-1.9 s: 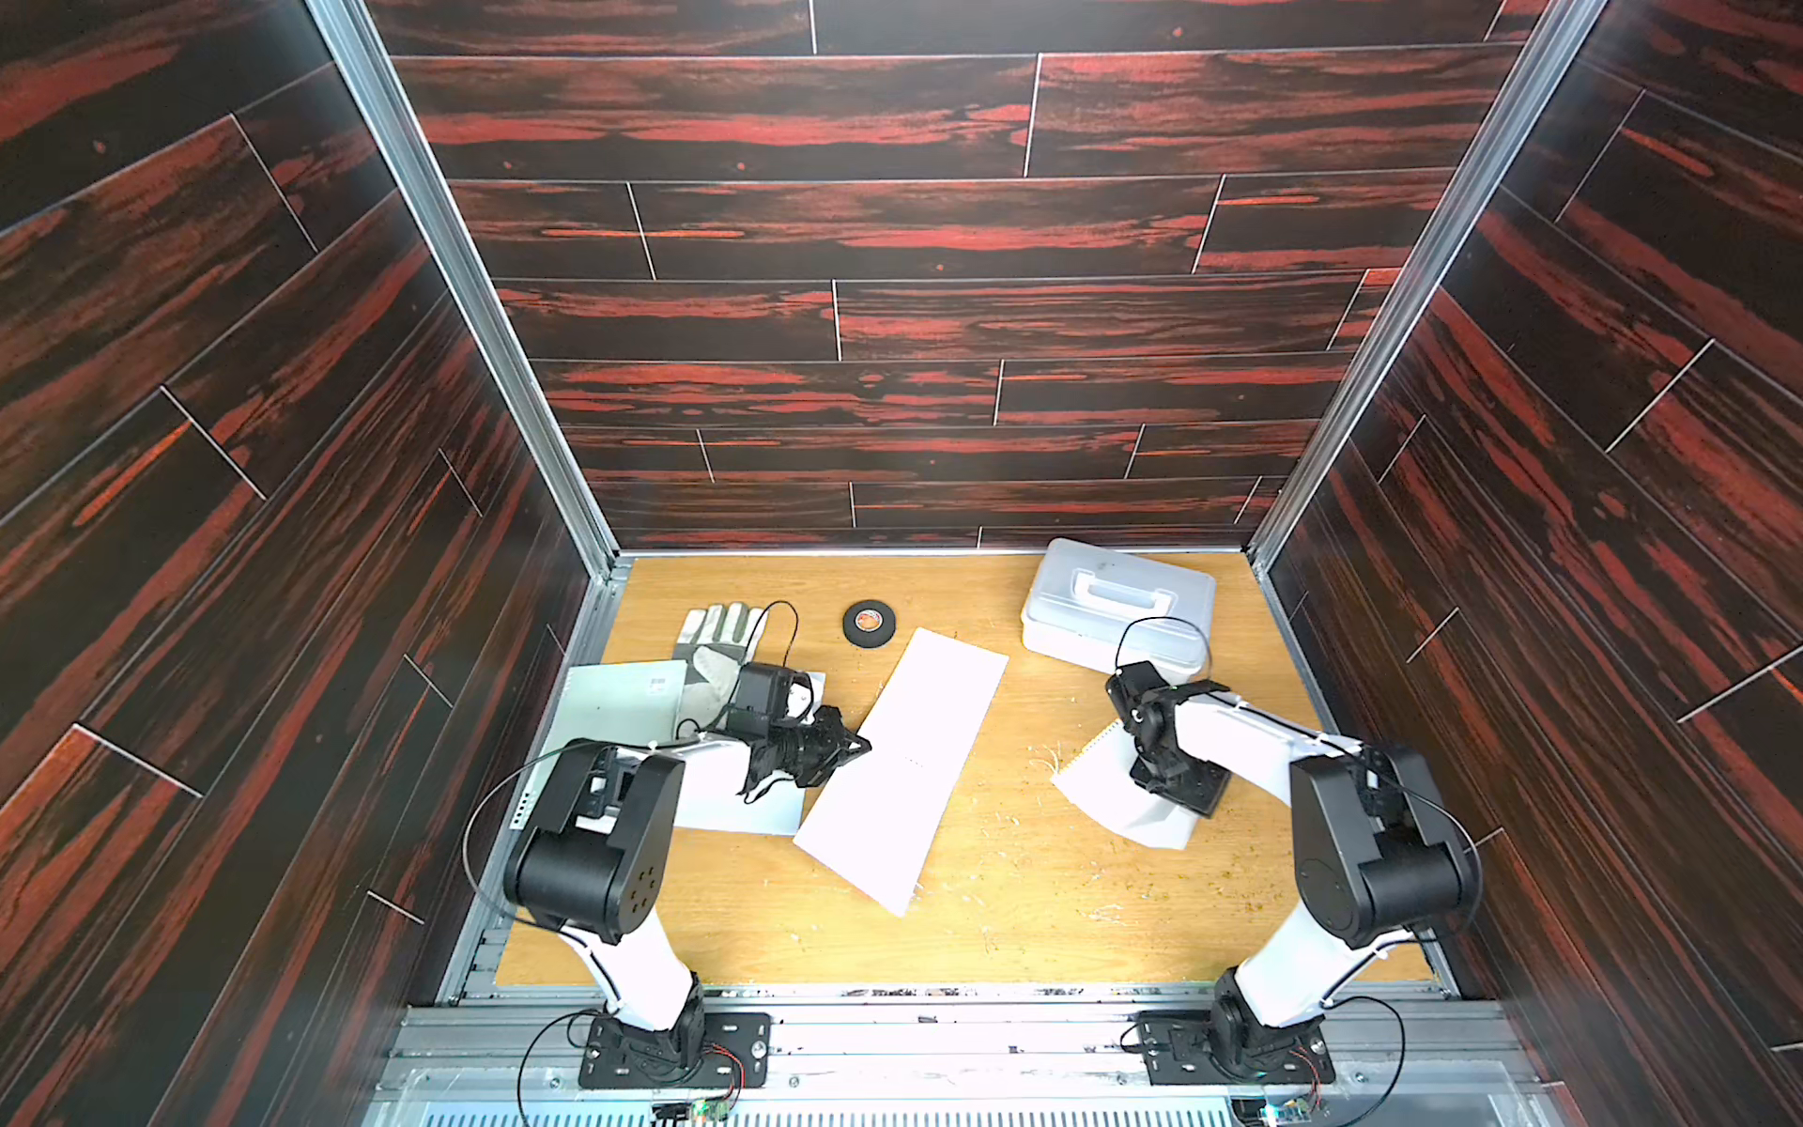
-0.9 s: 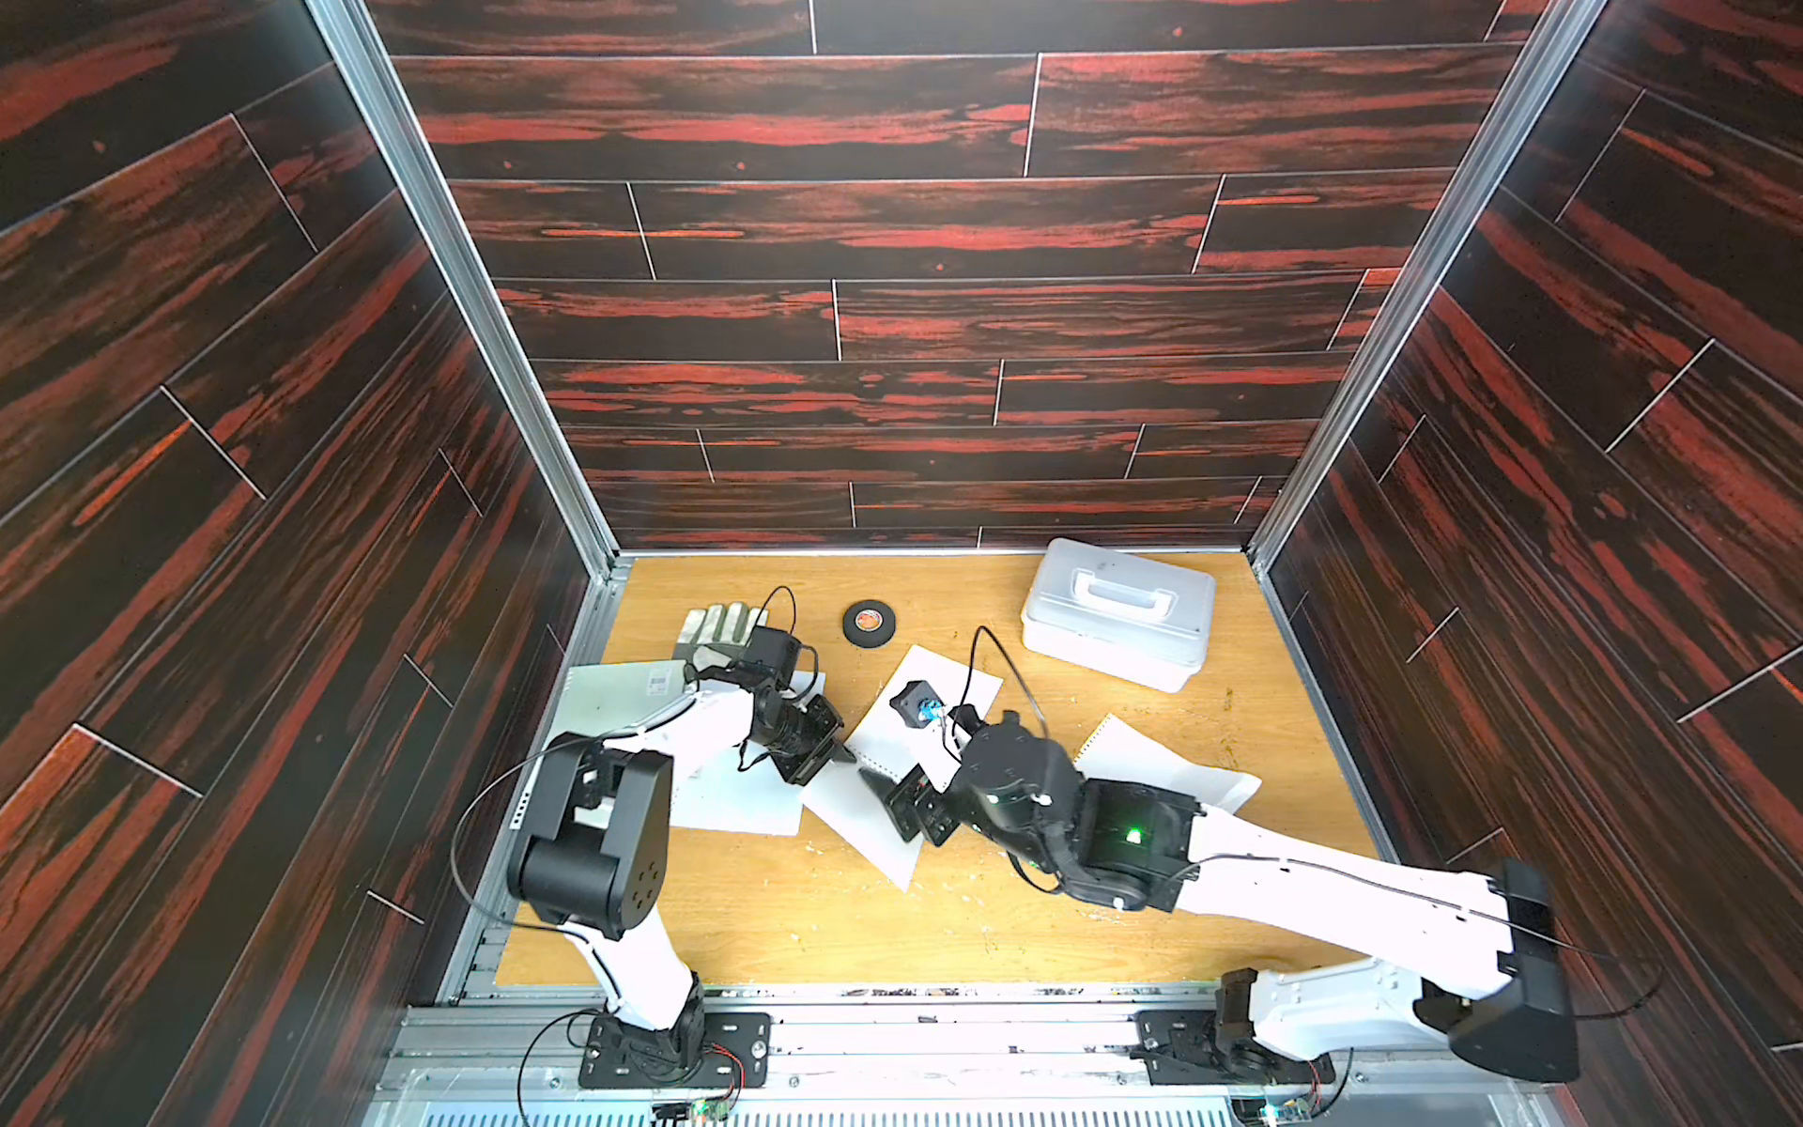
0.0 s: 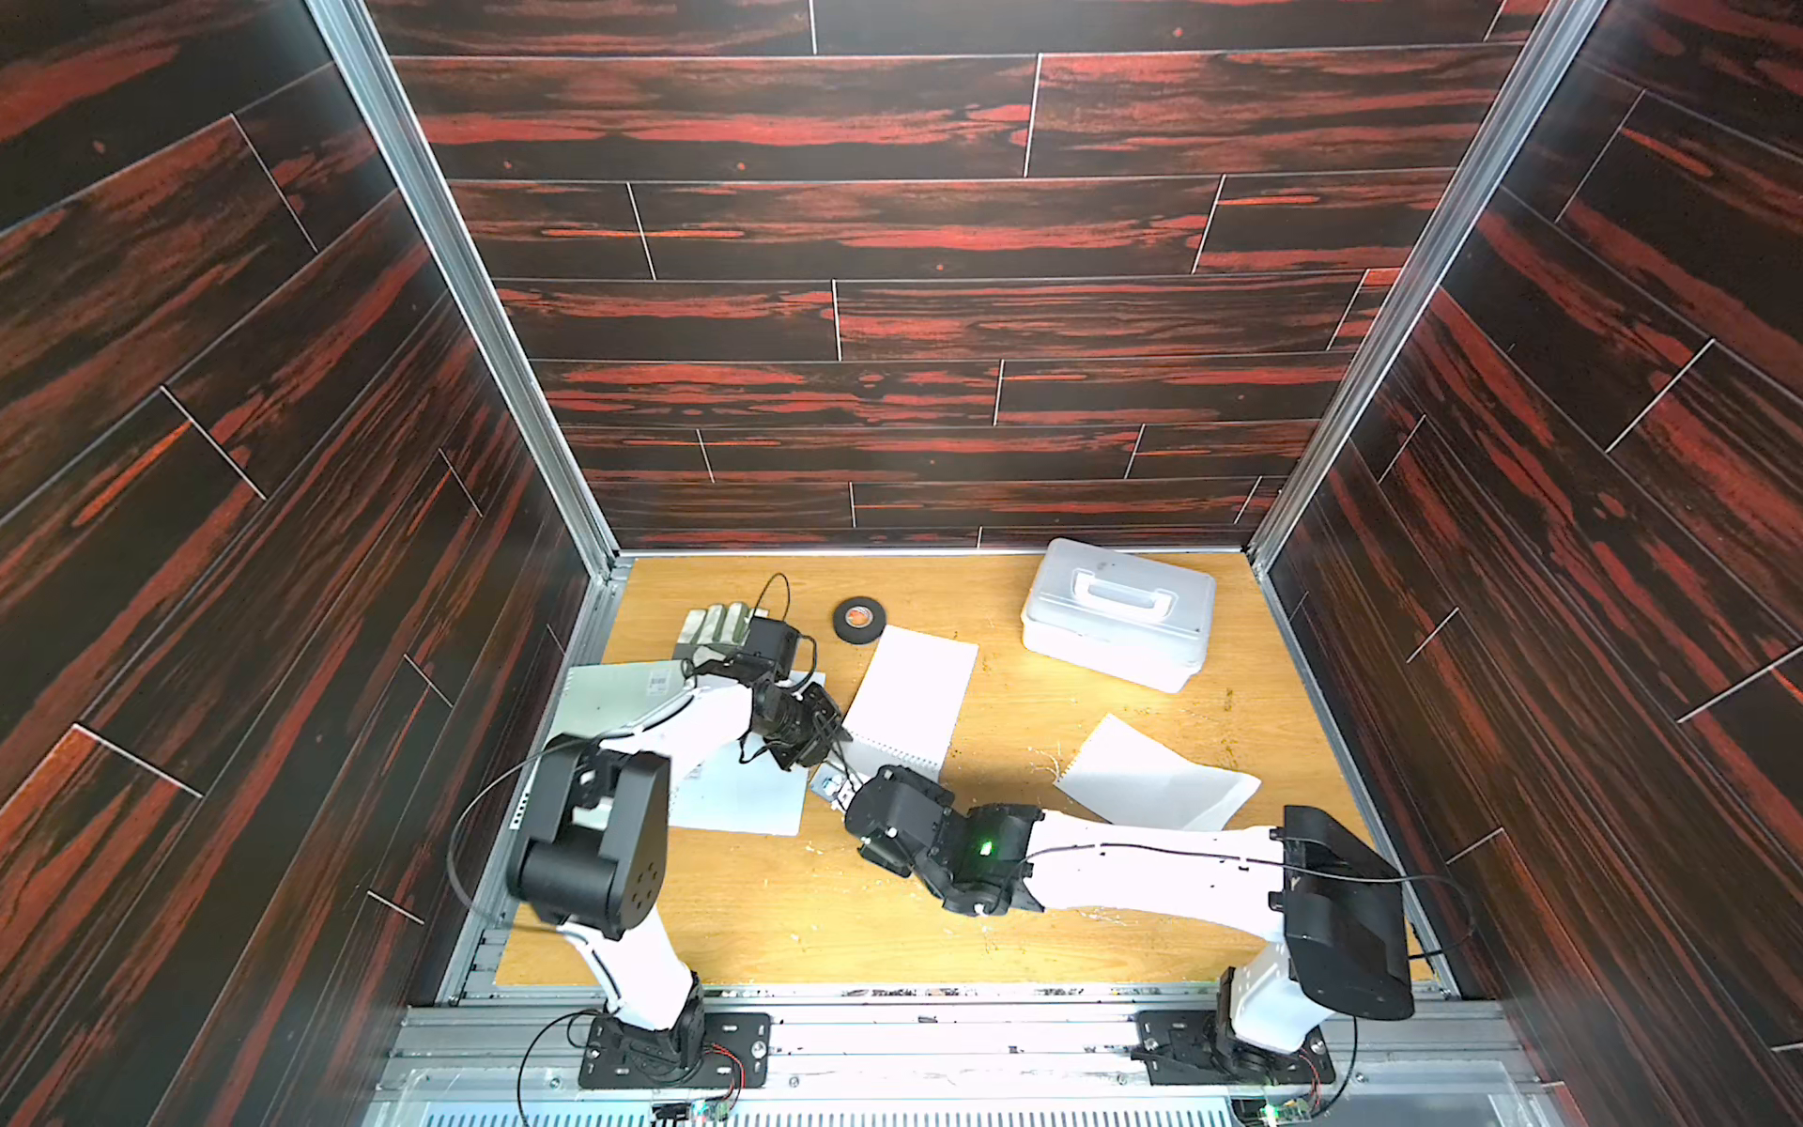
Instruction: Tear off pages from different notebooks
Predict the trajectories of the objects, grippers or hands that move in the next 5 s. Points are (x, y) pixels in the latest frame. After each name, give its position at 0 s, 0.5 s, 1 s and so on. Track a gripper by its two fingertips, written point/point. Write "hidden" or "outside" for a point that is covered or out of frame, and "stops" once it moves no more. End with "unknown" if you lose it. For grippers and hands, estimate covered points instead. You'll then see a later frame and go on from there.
small notebook with blue and pink cover: (896, 735) (904, 702) (907, 693) (912, 699) (916, 704) stops
white spiral notebook: (744, 749) (744, 749) (744, 749) (744, 749) (744, 749) (744, 749) (763, 738) (783, 730) stops
left gripper: (839, 755)/(848, 733) (738, 752)/(772, 724) (741, 755)/(775, 724) (742, 763)/(778, 733) (738, 772)/(775, 744) (704, 780)/(741, 749) (718, 775)/(752, 744) (745, 784)/(776, 751) stops
right gripper: (879, 868)/(854, 842) (933, 761)/(910, 730) (938, 662)/(927, 654) (927, 692)/(916, 666) (893, 738)/(879, 696) (859, 795)/(837, 766) (859, 795)/(837, 766) (857, 794)/(835, 769) stops

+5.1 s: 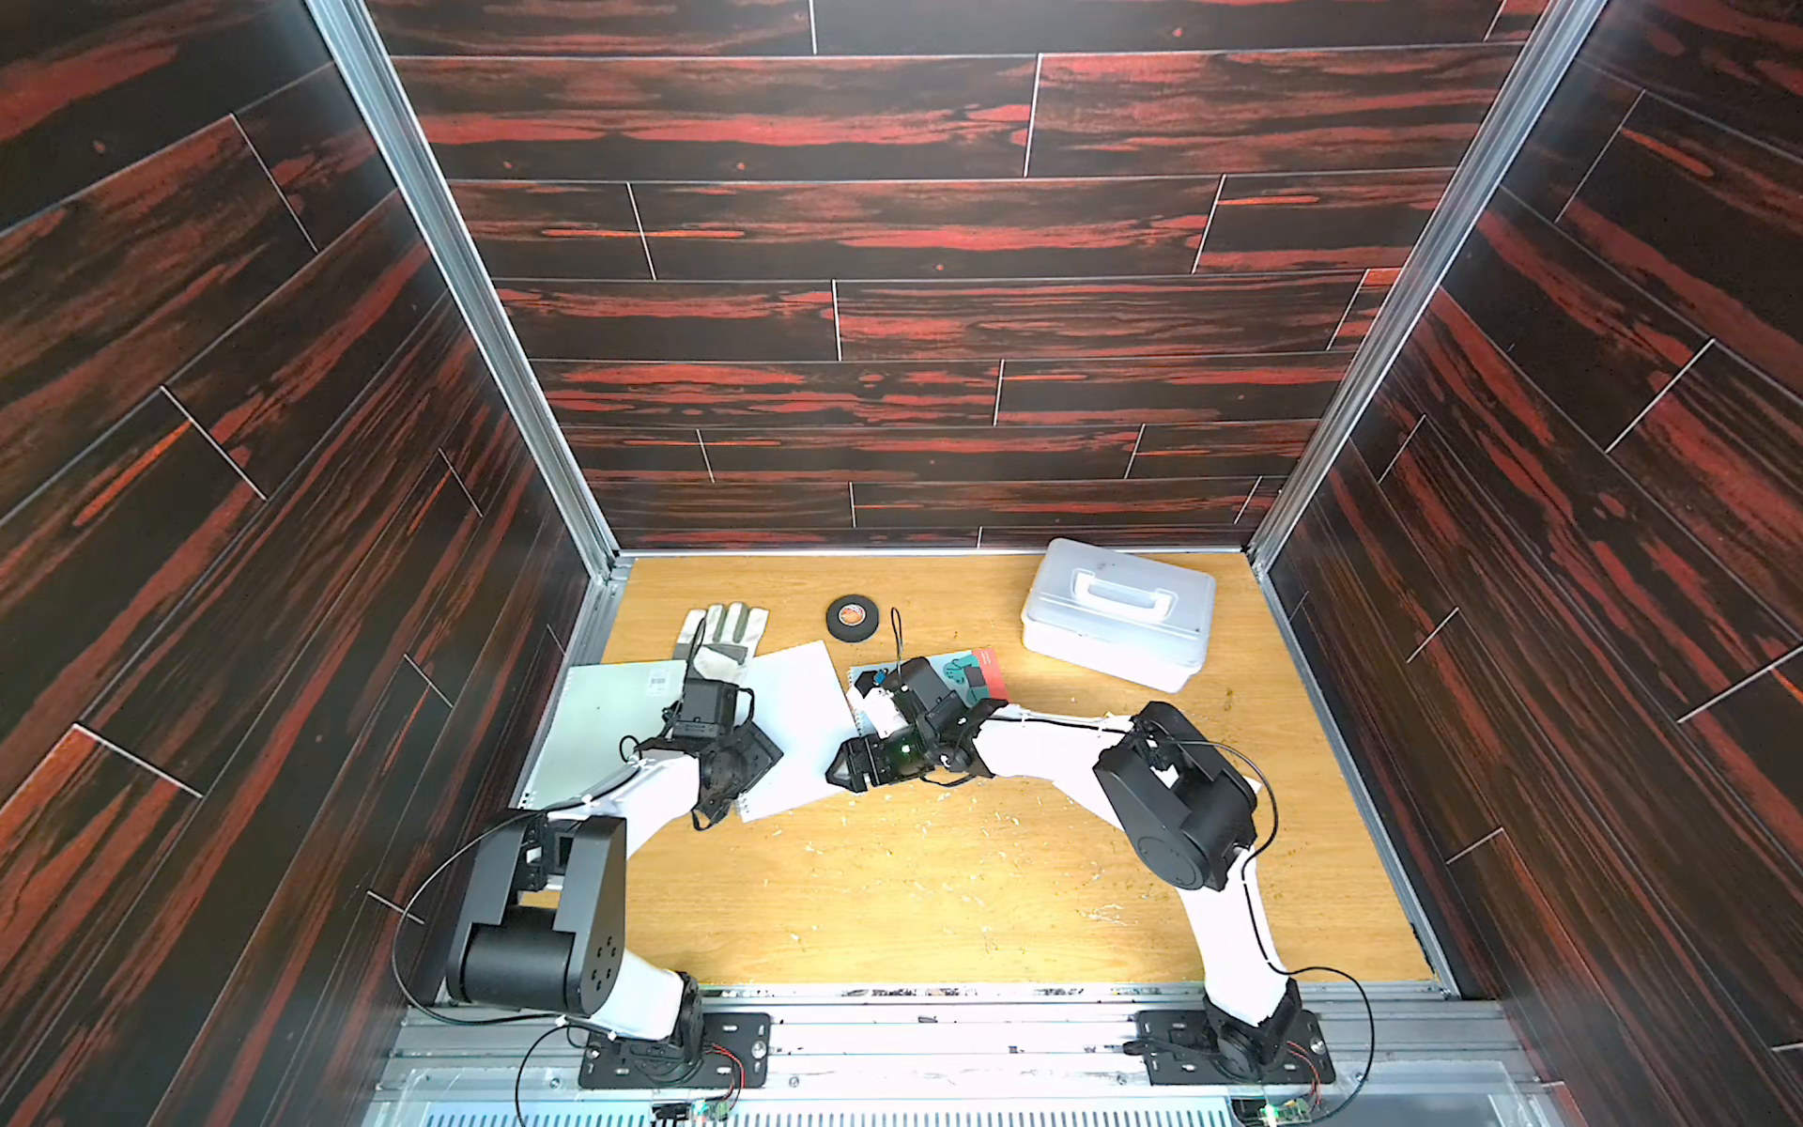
small notebook with blue and pink cover: (927, 699) (930, 696) (935, 696) (938, 693) (944, 688) (950, 683) (955, 679) (967, 684) (987, 698) stops
white spiral notebook: (783, 730) (789, 724) (792, 721) (794, 713) (807, 703) (821, 693) (831, 687) (836, 707) (848, 736) stops
white spiral notebook page: hidden hidden hidden hidden hidden hidden (842, 682) (851, 698) (868, 716) stops
black tape roll: (851, 617) (851, 617) (851, 617) (851, 617) (863, 610) (875, 603) stops
left gripper: (747, 786)/(778, 755) (752, 780)/(783, 749) (752, 780)/(783, 749) (752, 780)/(783, 747) (763, 753)/(789, 717) (774, 726)/(795, 688) (784, 712)/(801, 676) (783, 749)/(796, 726) (779, 774)/(788, 757) stops
right gripper: (845, 789)/(825, 775) (848, 789)/(828, 772) (845, 797)/(825, 772) (834, 783)/(811, 755) (847, 799)/(822, 770) (860, 815)/(833, 785) (870, 830)/(841, 798) (874, 829)/(833, 787) (863, 819)/(818, 779) (850, 825)/(806, 791) (844, 844)/(796, 808)

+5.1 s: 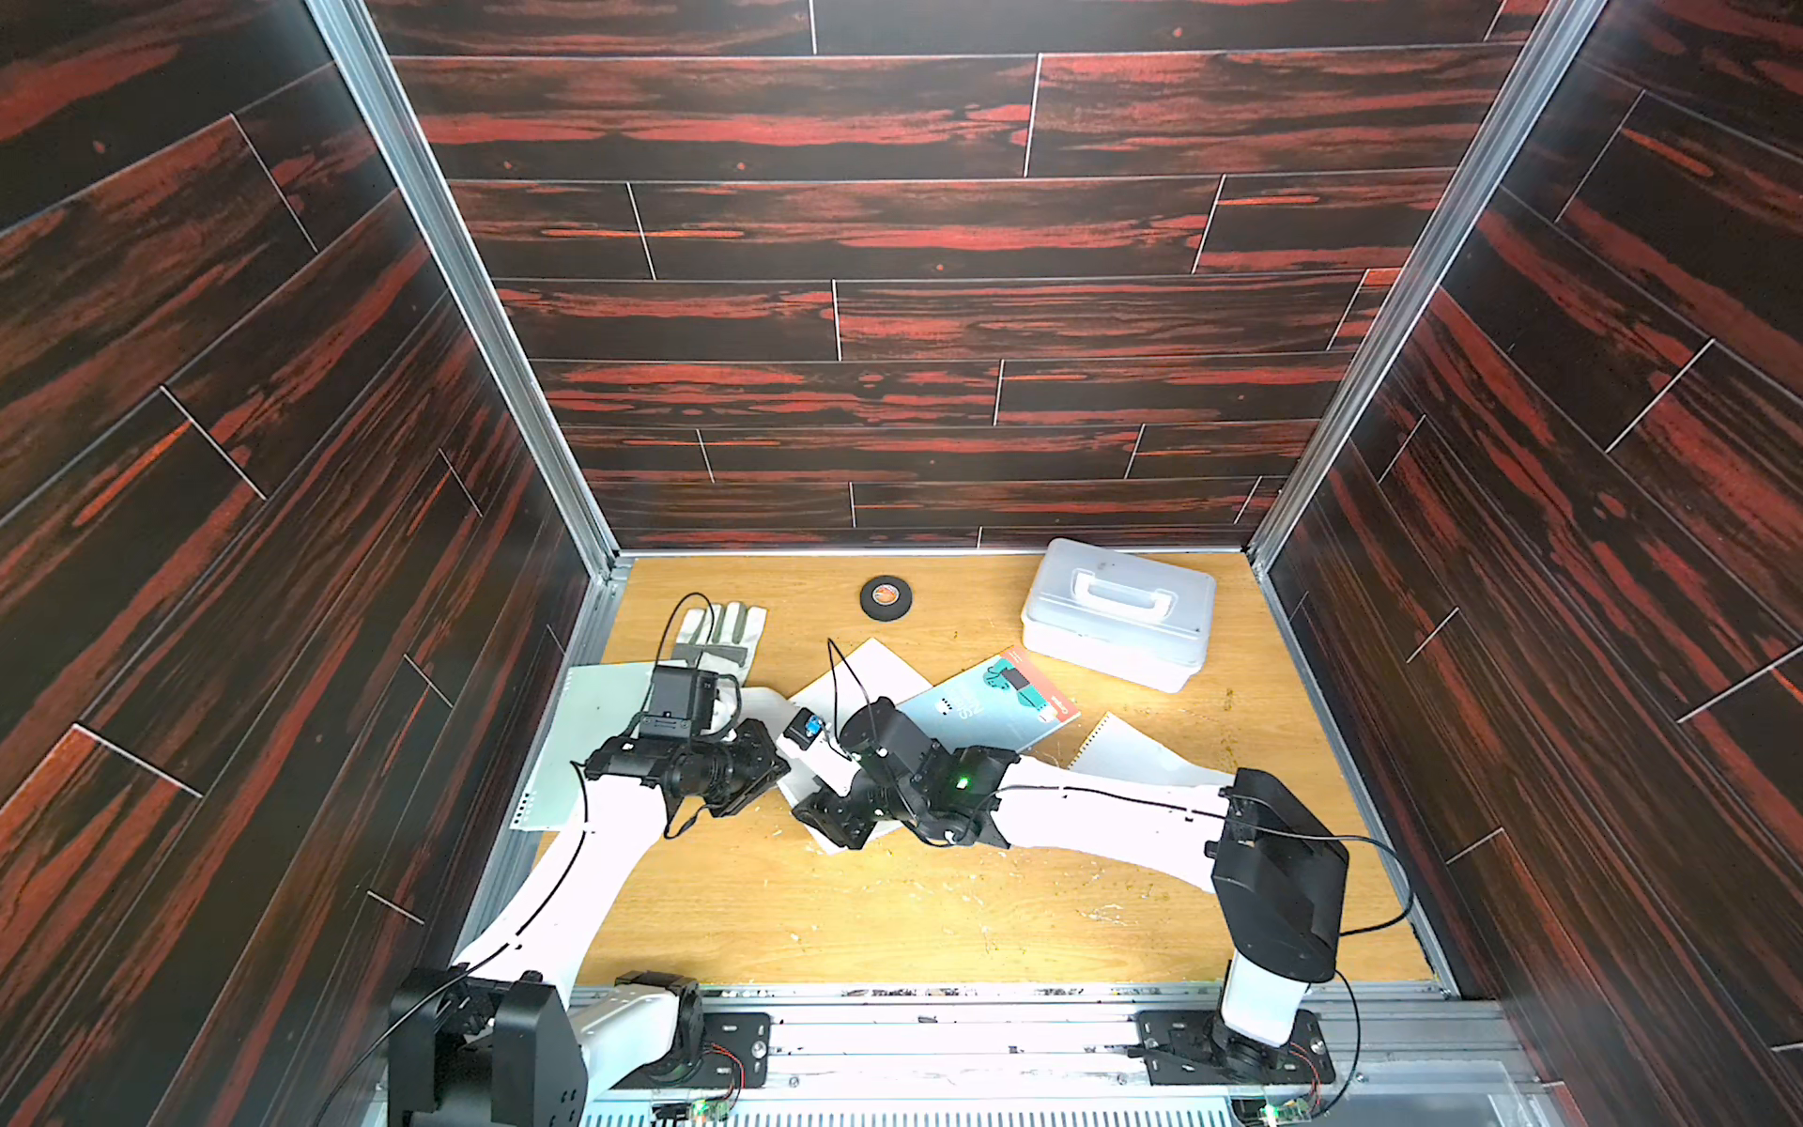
white spiral notebook: (854, 747) (848, 733) (843, 718) stops
white spiral notebook page: (876, 724) (867, 713) (859, 702) (852, 700) (849, 711) stops
right gripper: (842, 848)/(794, 811) (841, 847)/(800, 809) (840, 846)/(805, 807) (847, 845)/(813, 806) (864, 845)/(823, 807) (882, 845)/(834, 809) (880, 861)/(831, 824) (874, 861)/(835, 826) (863, 842)/(834, 806) (859, 815)/(834, 775) (868, 799)/(847, 762)

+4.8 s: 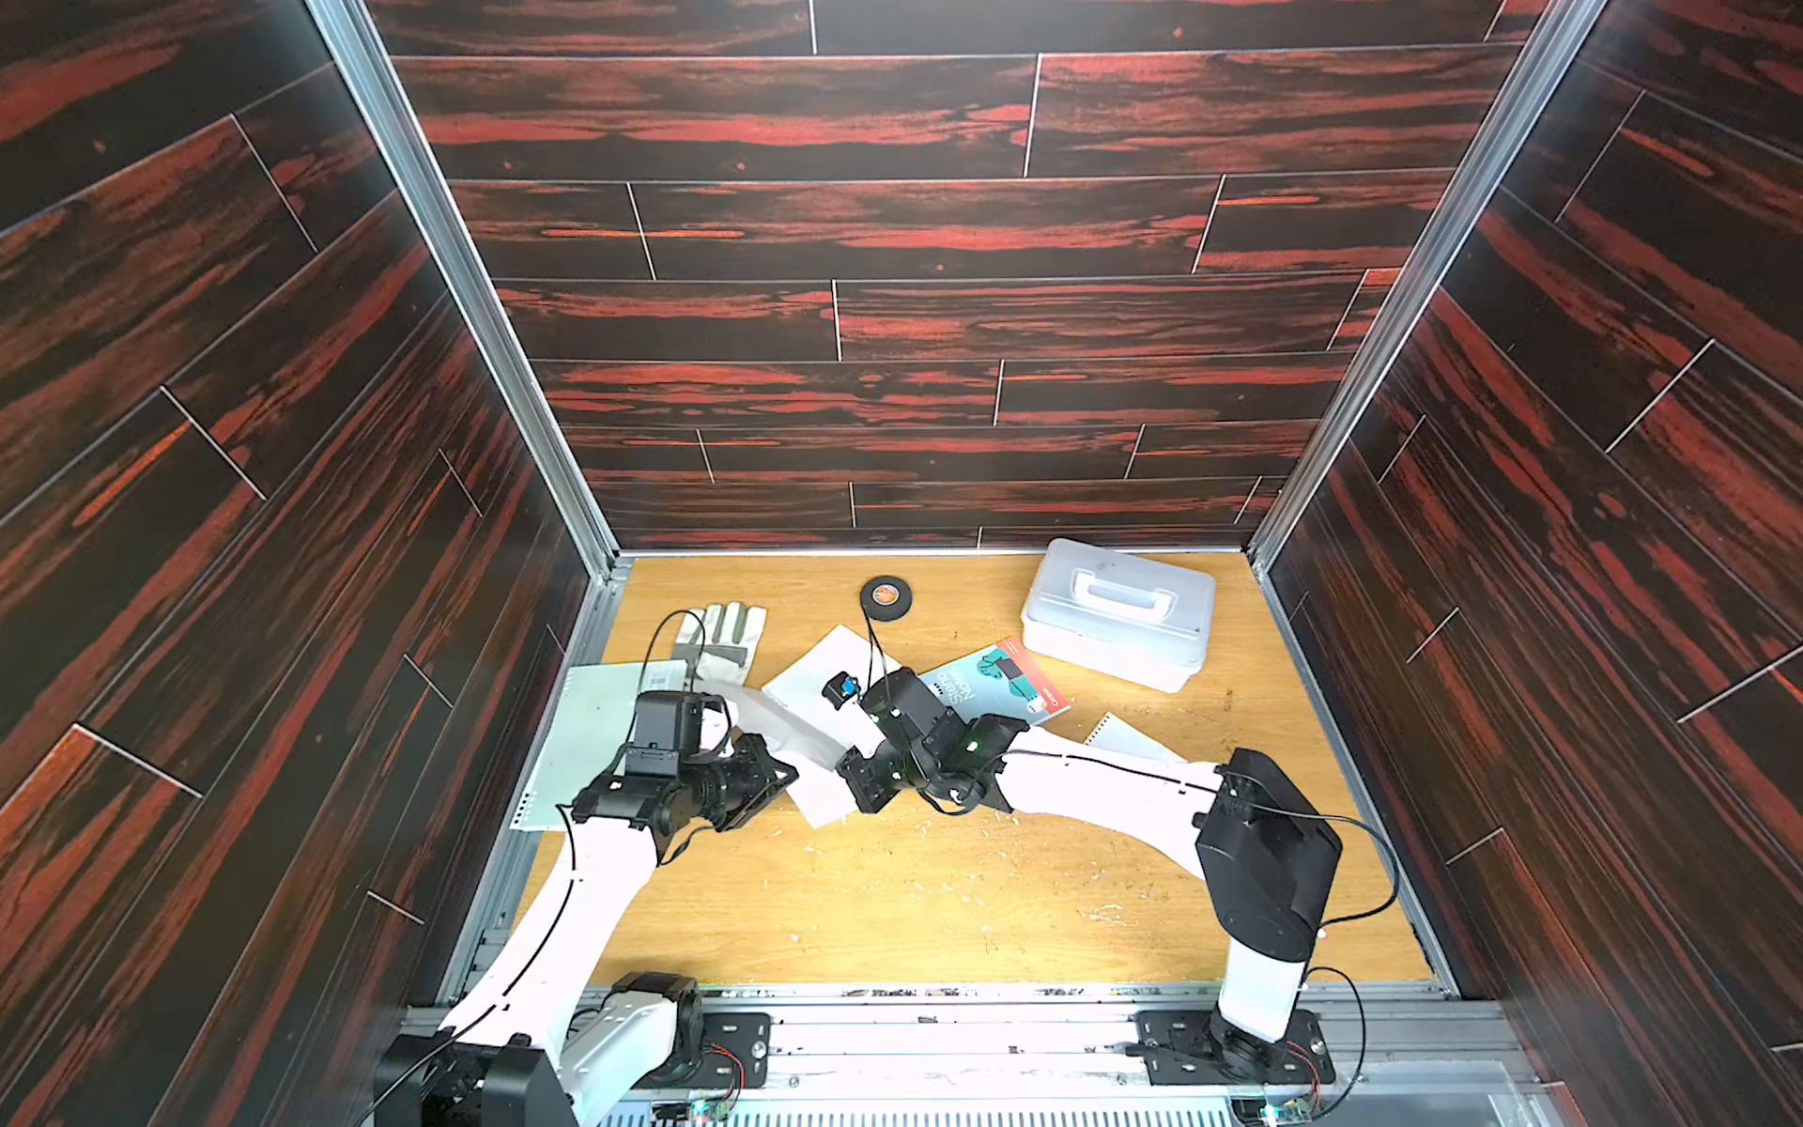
white spiral notebook page: (839, 718) (839, 711) (839, 705) (838, 707) (849, 701) (859, 693) (842, 687) (811, 710) (806, 721) (820, 685) (856, 689)
left gripper: (789, 783)/(797, 769) (792, 780)/(800, 766) (794, 778)/(802, 765) (786, 789)/(792, 778) (786, 792)/(794, 780) (786, 792)/(794, 780) (766, 811)/(775, 797) (766, 820)/(775, 806) (775, 840)/(783, 826) stops
right gripper: (862, 811)/(839, 772) (877, 779)/(858, 747) (890, 750)/(876, 725) (891, 761)/(874, 739) (894, 766)/(877, 743) (904, 758)/(890, 730) (904, 755)/(890, 724) (854, 747)/(837, 733) (821, 740)/(812, 732) (845, 698)/(836, 691) (902, 707)/(894, 699)

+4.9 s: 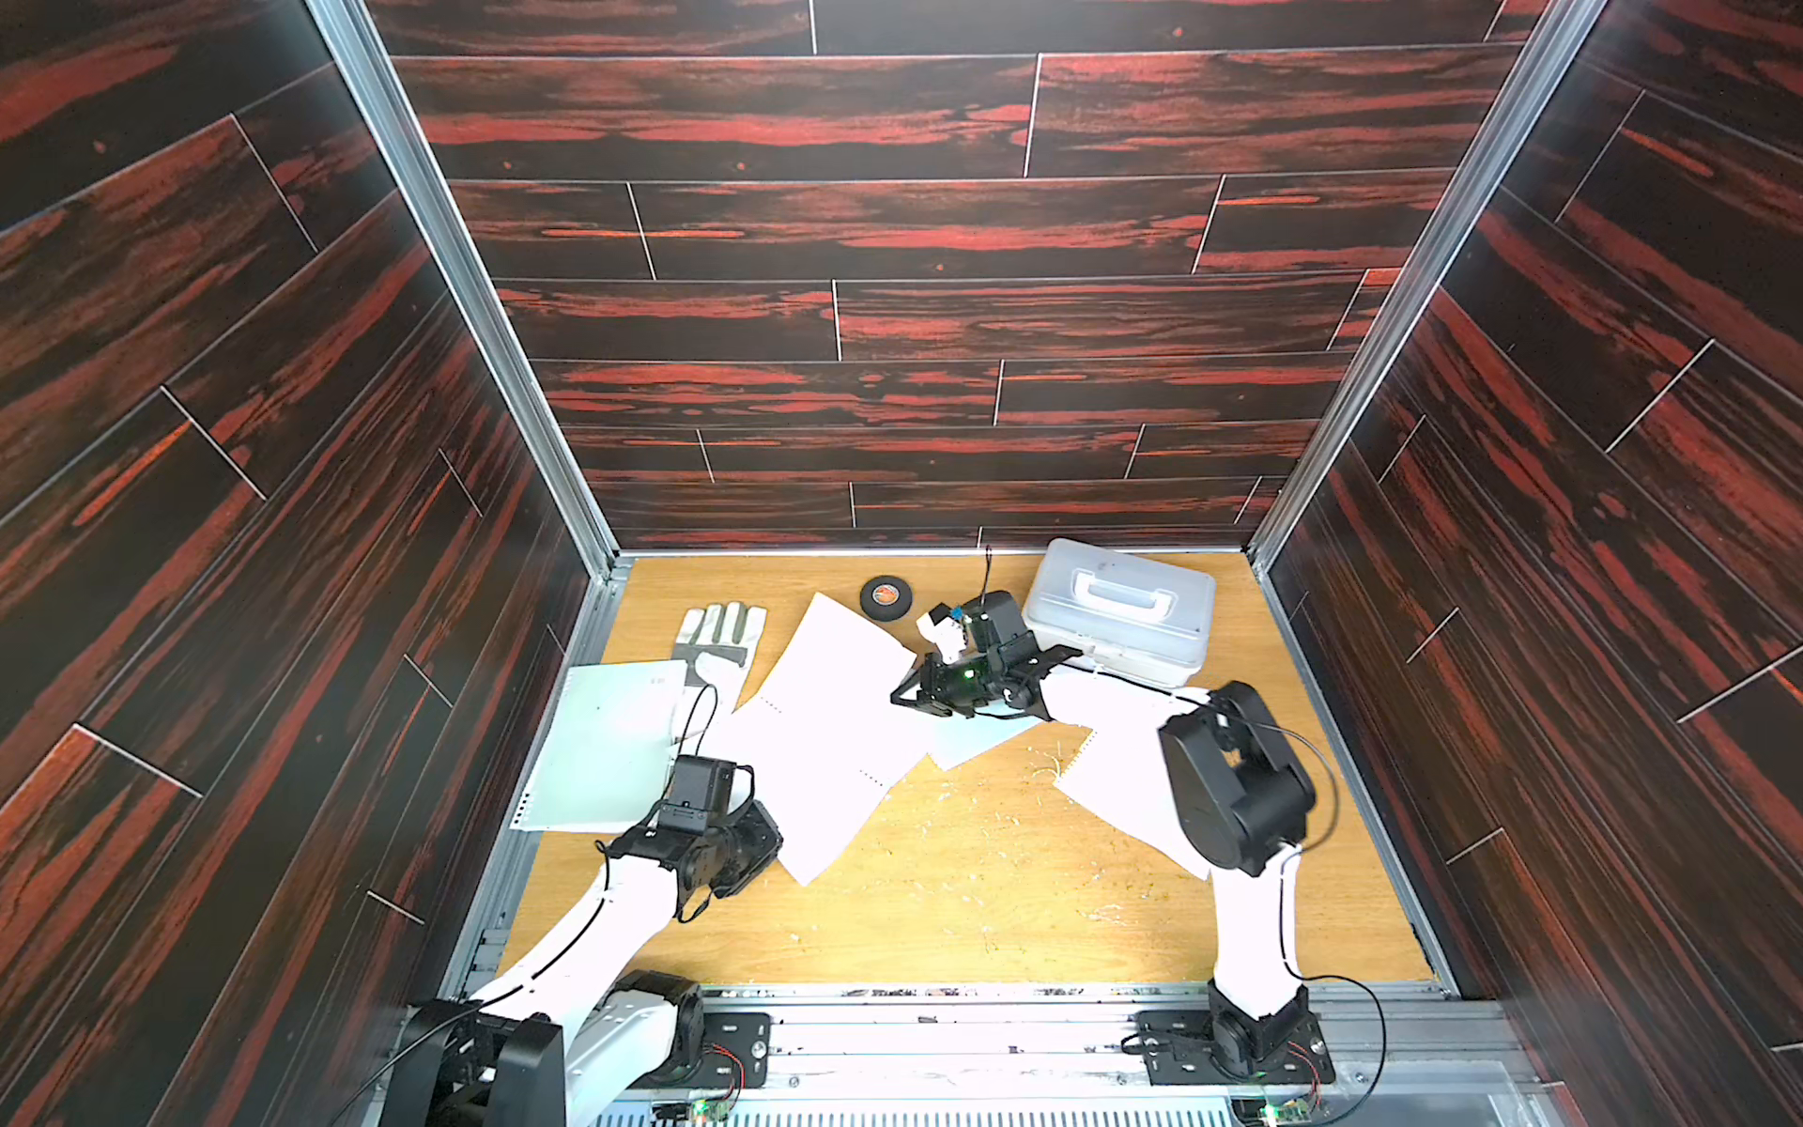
small notebook with blue and pink cover: (986, 702) (995, 707) (997, 707) (997, 707) (989, 704) (989, 705) (996, 707) (1001, 709) (1007, 712) (1014, 721) (1015, 726)
white spiral notebook: (825, 747) (828, 749) (828, 749) (828, 749) (825, 747) (826, 747) (833, 749) (841, 749) (849, 748) (856, 743) (861, 736)
white spiral notebook page: (854, 687) (865, 693) (868, 707) (868, 707) (859, 701) (857, 695) (860, 680) (861, 642) (893, 608) (1048, 590) (1130, 661)
left gripper: (775, 851)/(783, 837) (775, 851)/(786, 837) (775, 851)/(786, 837) (775, 851)/(786, 837) (778, 848)/(786, 834) (781, 848)/(789, 834) (785, 848)/(793, 834) (793, 846)/(802, 832) (800, 844)/(808, 830) (800, 839)/(808, 825) (797, 822)/(805, 807)
right gripper: (899, 704)/(890, 696) (916, 718)/(907, 710) (904, 727)/(896, 721) (899, 778)/(890, 769) (855, 742)/(847, 733) (835, 710)/(827, 702) (820, 668)/(812, 659) (823, 611)/(815, 603) (848, 572)/(839, 562) (963, 602)/(952, 585) (1078, 748)/(1060, 723)

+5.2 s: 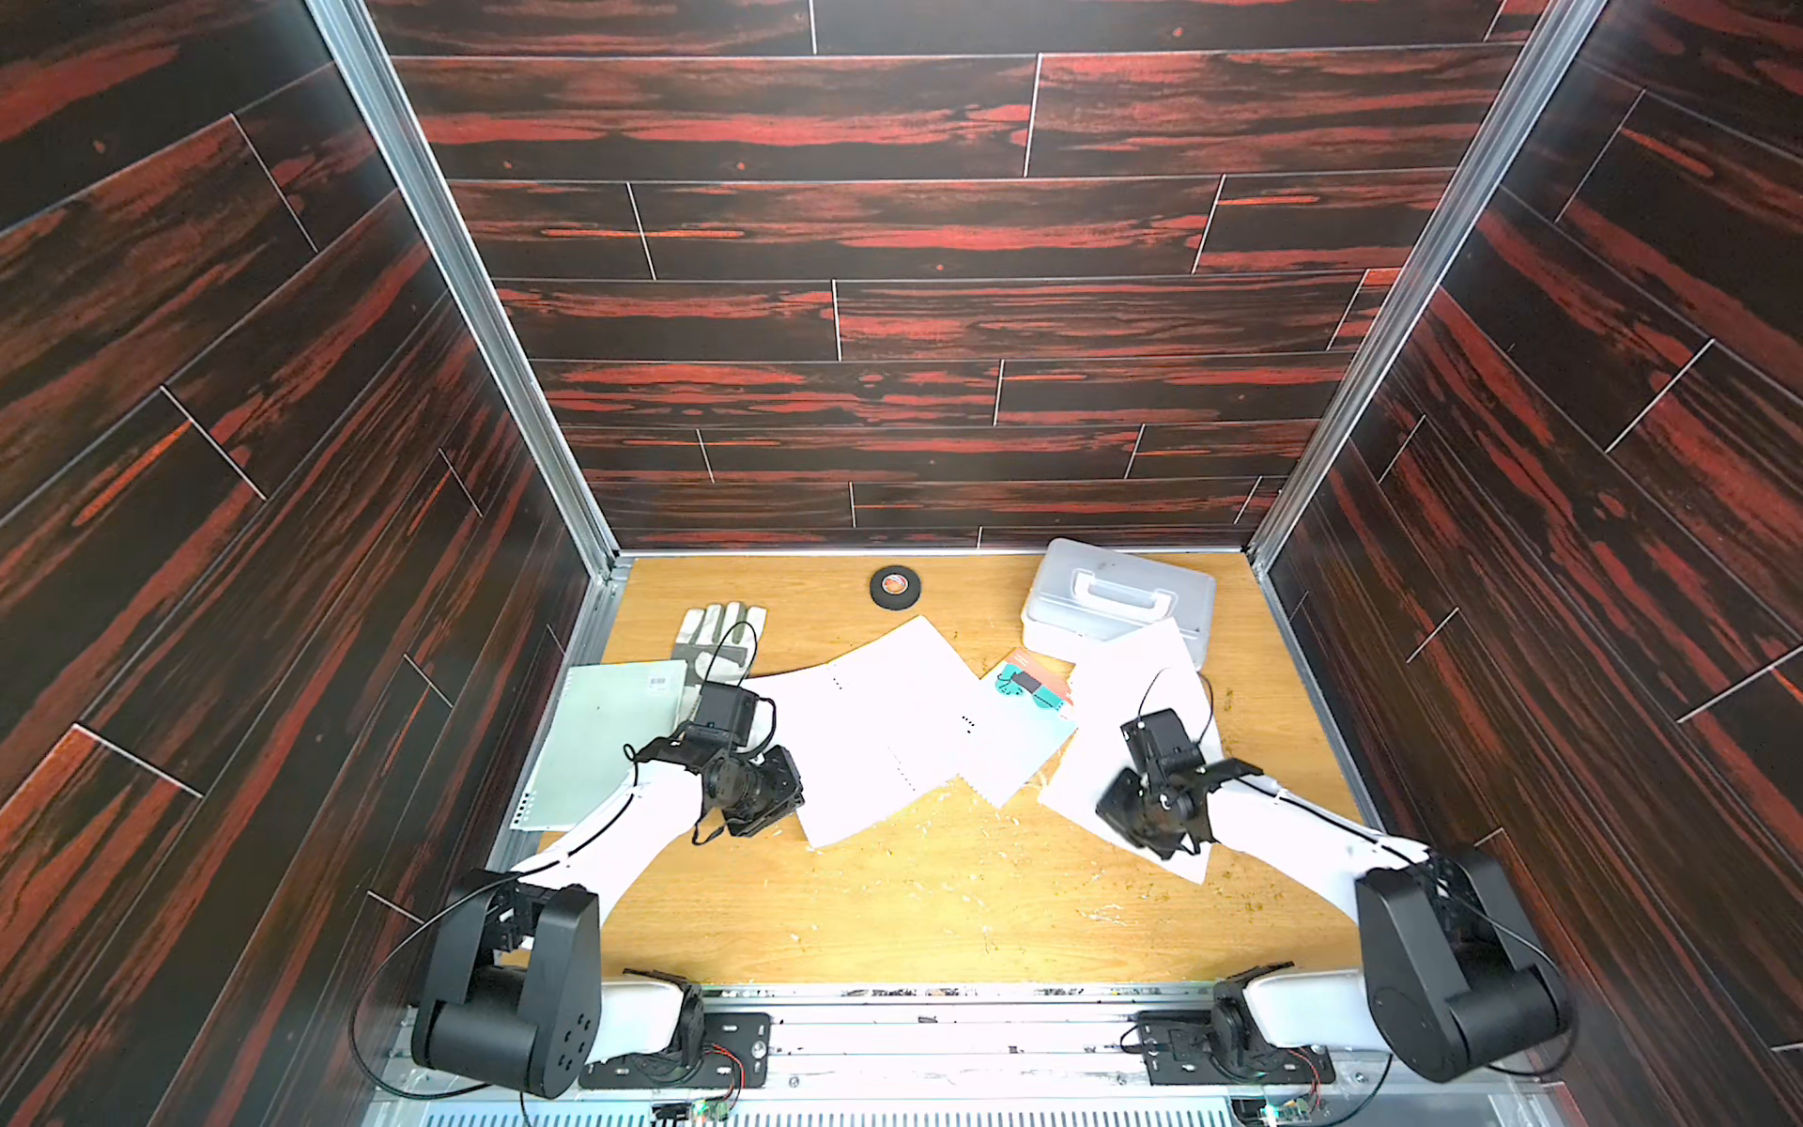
small notebook with blue and pink cover: (1014, 727) (1014, 727) (965, 739) (937, 742) (966, 735) (1011, 724) stops
white spiral notebook: (862, 733) (862, 733) (823, 730) (800, 730) (802, 736) (806, 741) (797, 749) (831, 747) stops
small white paper page: (1144, 800) (1141, 806) (1141, 806) (1141, 806) (1144, 808) (1149, 811) (1163, 831) stops
white spiral notebook page: (1144, 713) (1144, 747) (1147, 747) (1147, 747) (1155, 750) (1169, 755) (1178, 786) stops
left gripper: (794, 811)/(803, 797) (792, 814)/(800, 800) (756, 793)/(776, 774) (740, 782)/(768, 762) (738, 789)/(766, 769) (732, 797)/(761, 778) (721, 800)/(749, 780) (794, 724)/(828, 704) (773, 703)/(804, 683) (696, 747)/(730, 733) (685, 758)/(721, 747)
right gripper: (1124, 837)/(1101, 809) (1147, 865)/(1099, 820) (1027, 794)/(992, 761) (876, 781)/(852, 768) (864, 777)/(838, 771) (918, 758)/(887, 755) (913, 735)/(890, 724) (907, 783)/(885, 772) (955, 717)/(940, 687) stops

